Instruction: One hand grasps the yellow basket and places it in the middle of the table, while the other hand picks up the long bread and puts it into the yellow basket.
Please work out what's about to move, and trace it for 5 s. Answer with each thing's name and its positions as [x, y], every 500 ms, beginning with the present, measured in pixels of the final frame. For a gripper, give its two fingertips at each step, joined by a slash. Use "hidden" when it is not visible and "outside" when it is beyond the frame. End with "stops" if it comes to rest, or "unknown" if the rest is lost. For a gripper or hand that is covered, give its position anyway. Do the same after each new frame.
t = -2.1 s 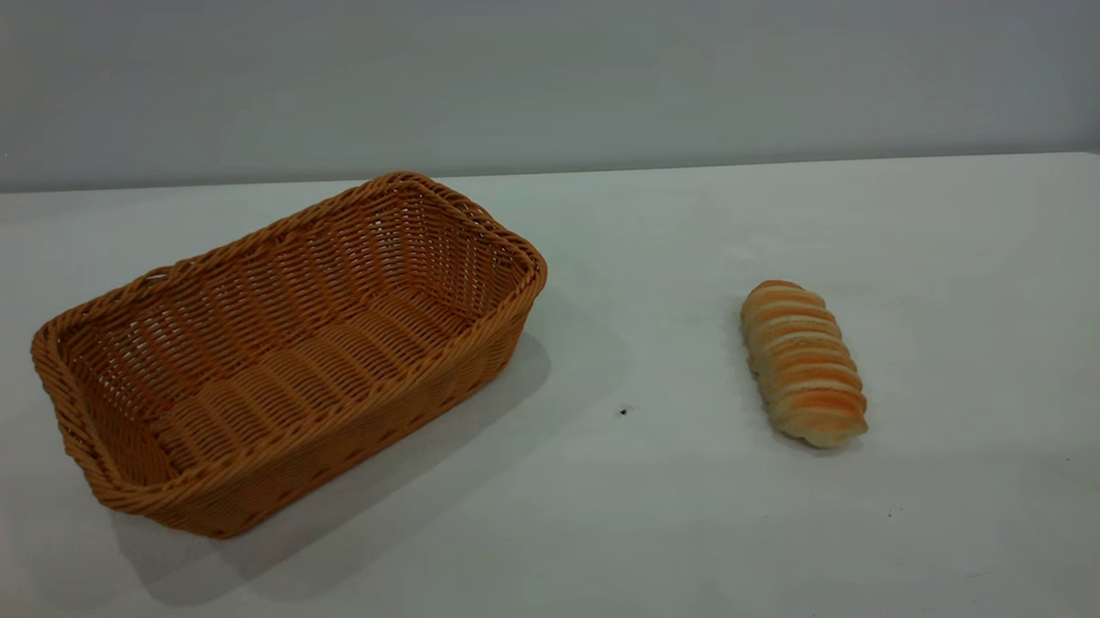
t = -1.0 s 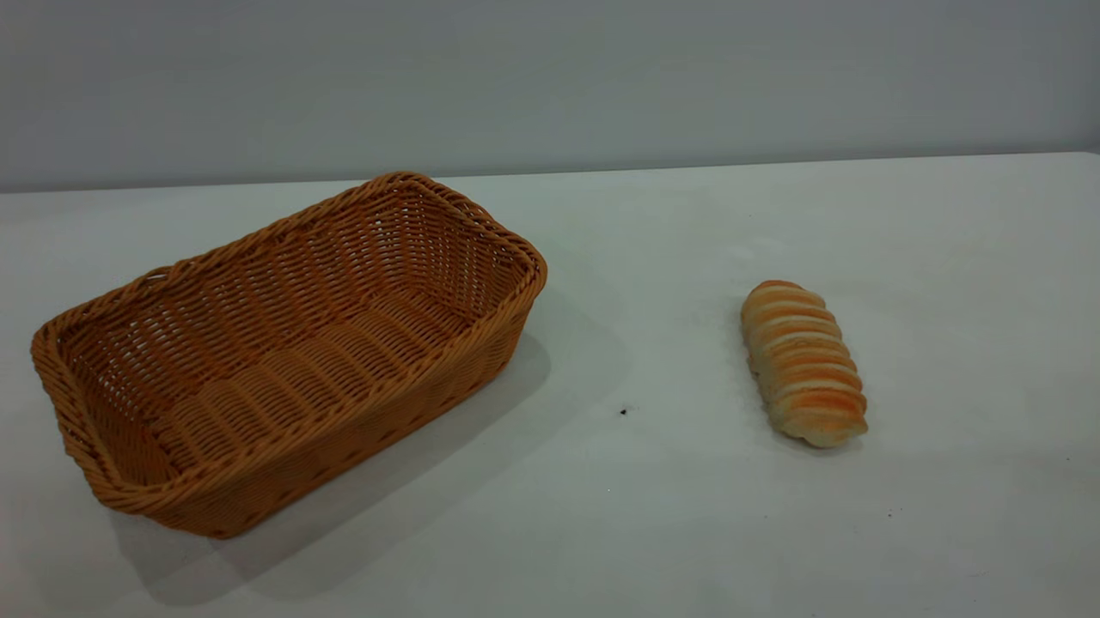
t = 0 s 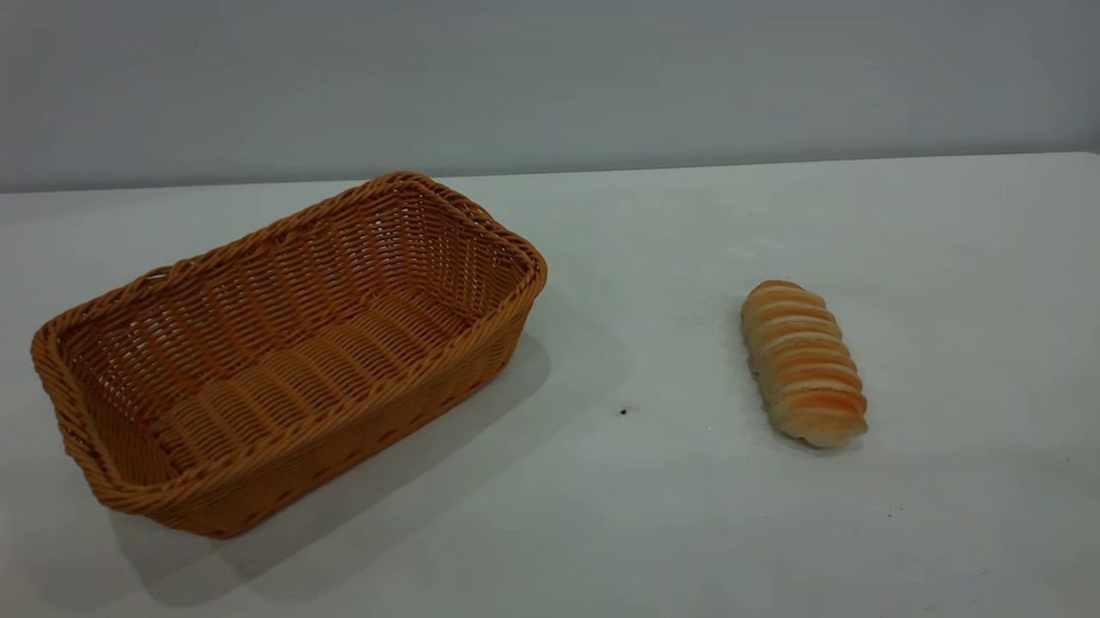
yellow-brown wicker basket: [291, 354] [291, 354] [291, 354] [291, 354] [291, 354] [291, 354] [291, 354] [291, 354] [296, 352] [304, 350] [323, 339]
robot's left gripper: outside outside outside outside outside/[8, 265] [6, 434]/[80, 396] [32, 404]/[97, 361] [41, 448]/[107, 405] [56, 476]/[93, 455] [94, 405]/[107, 401] [154, 367]/[166, 364]

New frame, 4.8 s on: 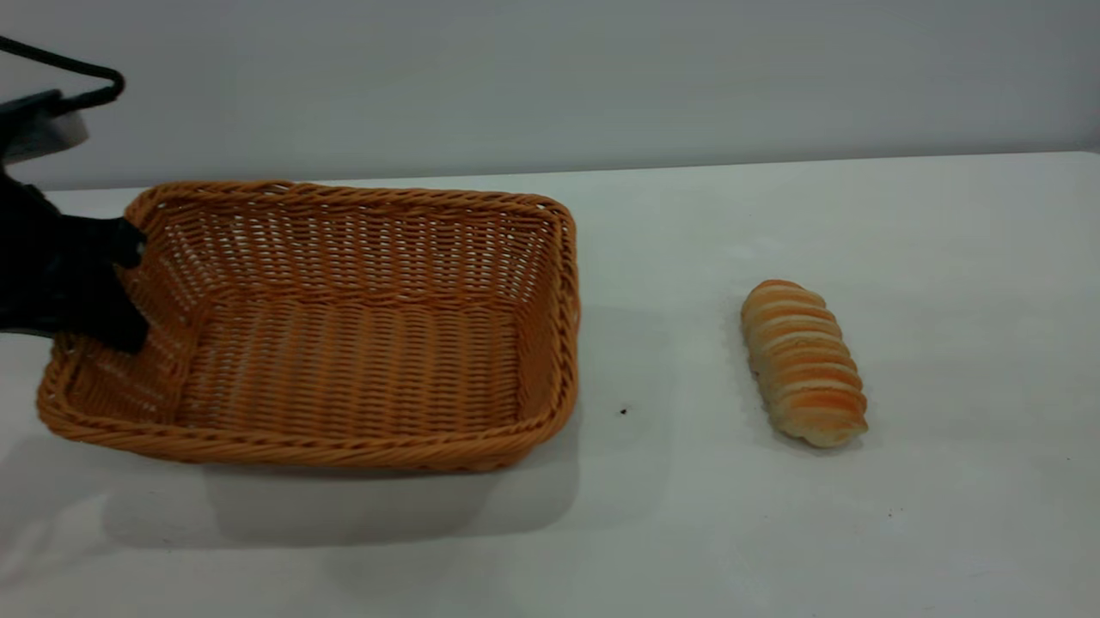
yellow-brown wicker basket: [314, 328] [336, 356] [348, 371] [353, 376] stops
long ridged bread: [803, 364] [803, 364] [803, 364] [803, 364] [803, 364] [803, 364] [803, 364] [803, 364] [803, 364] [804, 361] [775, 278]
robot's left gripper: [124, 343]/[136, 341] [156, 382]/[179, 374] [137, 363]/[197, 342] [121, 345]/[182, 324] [110, 353]/[173, 333] [10, 289]/[83, 276] outside outside stops
robot's right gripper: outside outside outside outside outside outside outside [933, 126]/[980, 131] [810, 269]/[853, 262] [789, 357]/[825, 348] [795, 319]/[797, 319]

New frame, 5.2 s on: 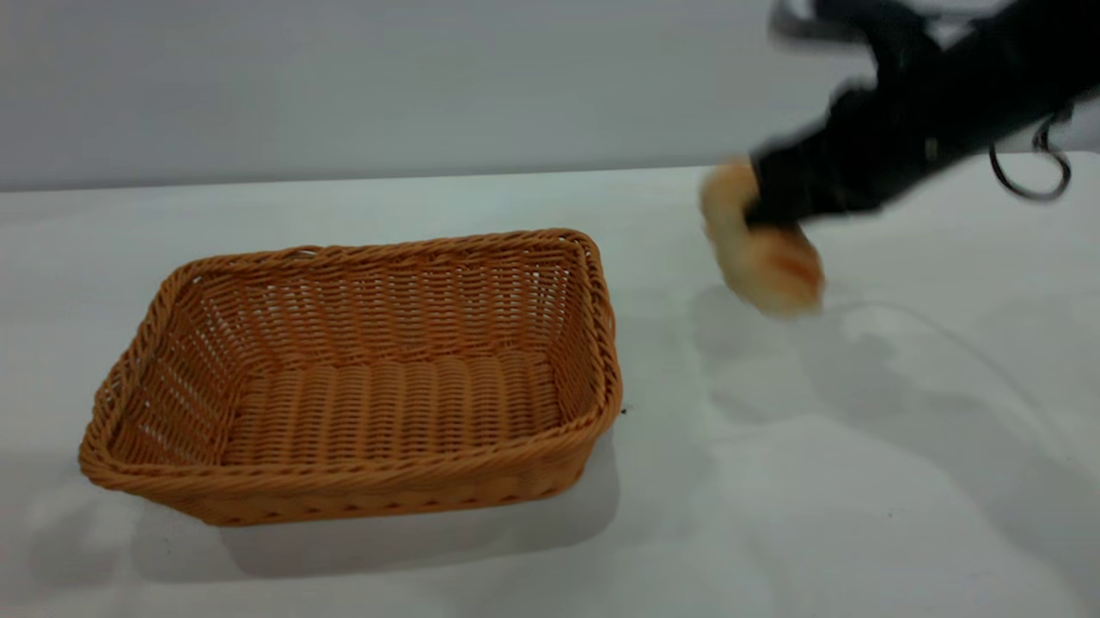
long ridged bread: [760, 237] [565, 228] [475, 265] [541, 370] stops
robot's right gripper: [757, 218]/[759, 217] [501, 145]/[503, 145] [437, 196]/[462, 192] [582, 145]/[618, 142] [1003, 152]/[1041, 148] outside outside outside outside outside outside

